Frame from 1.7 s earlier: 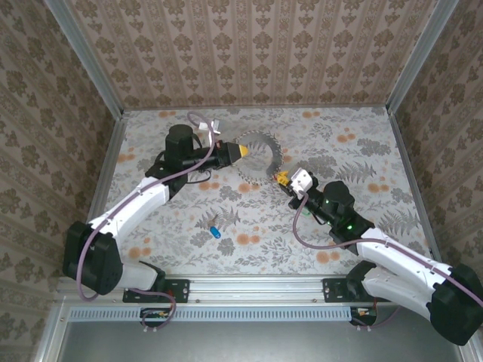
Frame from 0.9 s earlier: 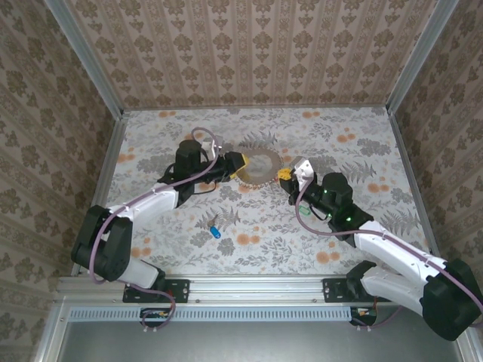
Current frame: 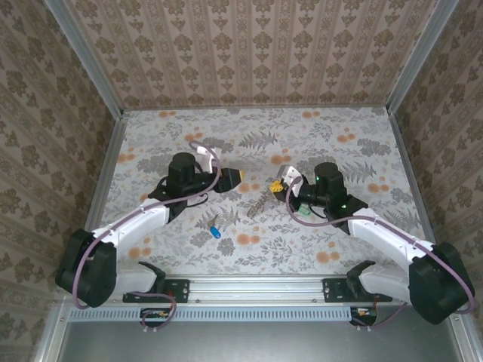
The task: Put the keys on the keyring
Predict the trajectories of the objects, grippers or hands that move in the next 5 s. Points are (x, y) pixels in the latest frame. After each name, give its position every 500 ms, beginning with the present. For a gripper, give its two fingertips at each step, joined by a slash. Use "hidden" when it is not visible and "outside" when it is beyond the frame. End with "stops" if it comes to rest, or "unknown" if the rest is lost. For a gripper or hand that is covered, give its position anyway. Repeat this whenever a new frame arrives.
robot's left gripper: (234, 172)/(243, 174) (251, 184)/(253, 193) (262, 193)/(262, 200) (264, 196)/(264, 198) (257, 191)/(258, 199) (260, 193)/(261, 201) (262, 197)/(262, 201) (263, 197)/(263, 197) (261, 196)/(261, 196) stops
robot's right gripper: (270, 188)/(271, 187) (264, 196)/(264, 196) (265, 196)/(265, 195) (265, 195)/(265, 194) (265, 196)/(265, 196) (265, 197)/(265, 196) (264, 196)/(264, 195) (264, 194)/(264, 194) (270, 197)/(272, 190) (296, 177)/(300, 176) (306, 204)/(313, 205)

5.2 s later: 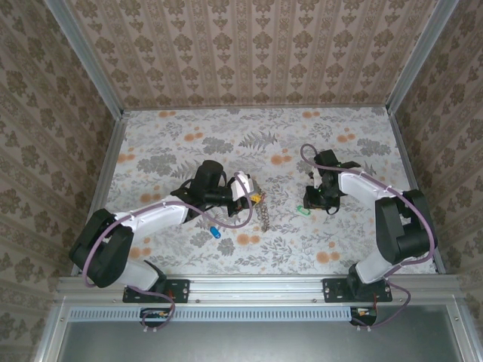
key with green tag: (306, 210) (306, 210) (305, 206) (302, 200) hidden (271, 197) (269, 196) (267, 194) hidden hidden hidden
robot's left gripper: (259, 199)/(259, 199) (261, 196)/(261, 196) (261, 195)/(261, 195) (261, 195)/(261, 195) (262, 193)/(262, 193) (262, 193)/(262, 193) (262, 194)/(262, 194) (262, 193)/(262, 193) stops
robot's right gripper: (307, 207)/(314, 207) (308, 210)/(313, 211) (310, 209)/(310, 209) (297, 189)/(298, 188) (286, 188)/(287, 188) (275, 192)/(276, 191) (264, 190)/(265, 189) (263, 190)/(263, 189) (264, 187)/(264, 186) (267, 184)/(268, 183) (269, 183)/(269, 182)

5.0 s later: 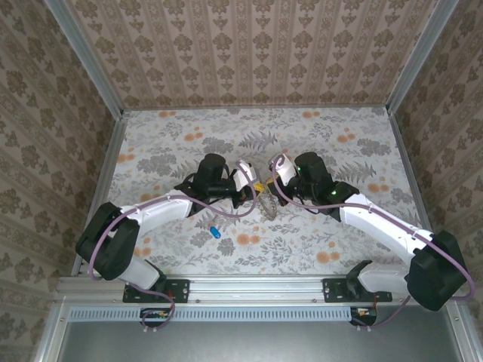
robot's left gripper: (263, 190)/(263, 190) (266, 189)/(266, 189) (266, 189)/(266, 189) (266, 187)/(267, 190) (268, 185)/(271, 192) (266, 185)/(270, 194) (270, 188)/(274, 198) (268, 186)/(272, 192) stops

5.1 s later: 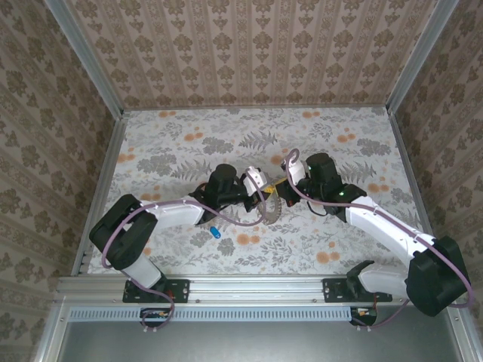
robot's left gripper: (272, 190)/(272, 190) (272, 188)/(272, 188) (273, 187)/(273, 187) (270, 186)/(273, 191) (270, 185)/(273, 191) (268, 184)/(272, 192) (266, 182)/(270, 190) (265, 183)/(268, 192) (269, 182)/(271, 191) (271, 183)/(272, 191) (272, 186)/(273, 192)

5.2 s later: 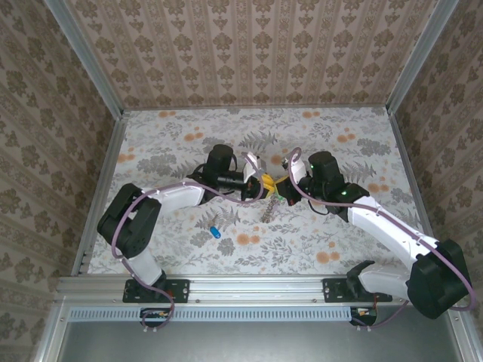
robot's right gripper: (275, 185)/(275, 184) (275, 184)/(275, 184) (275, 184)/(275, 184) (277, 183)/(278, 183) (280, 183)/(280, 182) (283, 182)/(287, 180) (285, 182)/(290, 179) (279, 189)/(284, 185) (285, 187)/(285, 187) (288, 186)/(293, 182) (278, 188)/(284, 180)

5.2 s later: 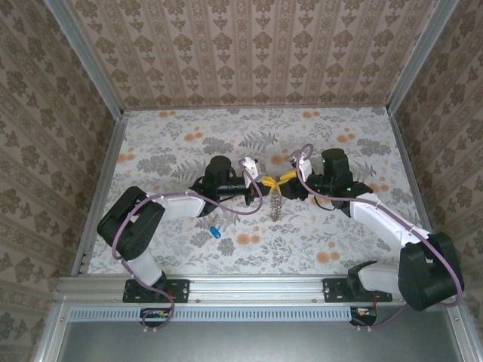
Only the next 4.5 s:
robot's left gripper: (276, 185)/(276, 185) (276, 185)/(276, 185) (273, 186)/(273, 186) (273, 185)/(273, 185) (272, 183)/(272, 183) (271, 181)/(271, 182) (262, 182)/(265, 192) (265, 188)/(267, 198) (269, 187)/(271, 197) (273, 190)/(274, 194)
robot's right gripper: (276, 185)/(281, 179) (281, 187)/(284, 183) (283, 186)/(288, 181) (276, 186)/(278, 180) (275, 188)/(276, 182) (275, 183)/(275, 183) (279, 190)/(279, 190) (279, 195)/(280, 195) stops

